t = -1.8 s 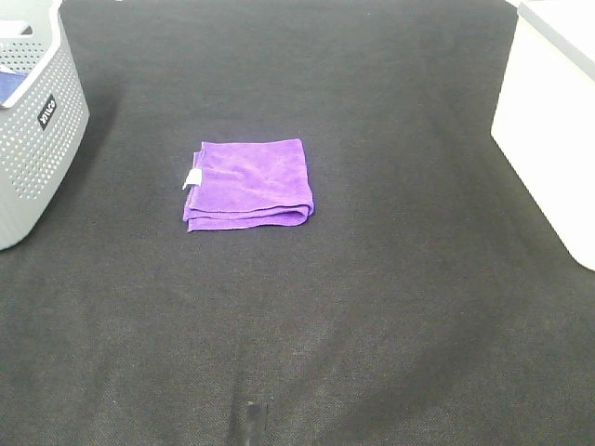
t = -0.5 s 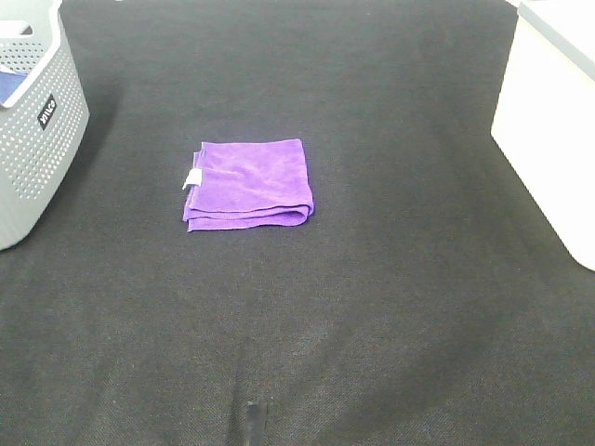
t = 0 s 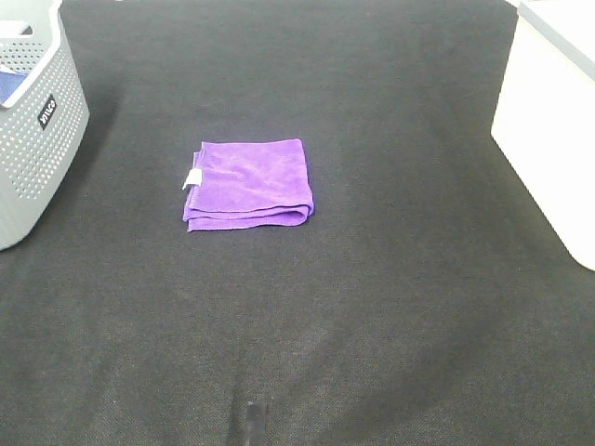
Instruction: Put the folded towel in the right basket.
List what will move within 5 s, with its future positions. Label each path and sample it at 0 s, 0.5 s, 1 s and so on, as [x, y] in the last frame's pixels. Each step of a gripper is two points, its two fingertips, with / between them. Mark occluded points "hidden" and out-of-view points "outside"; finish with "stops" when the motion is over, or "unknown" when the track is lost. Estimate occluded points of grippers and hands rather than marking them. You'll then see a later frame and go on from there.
black robot gripper: outside outside outside outside outside outside [305, 98]/[368, 130] [290, 111]/[350, 141] [266, 132]/[320, 159] [241, 154]/[290, 178] outside

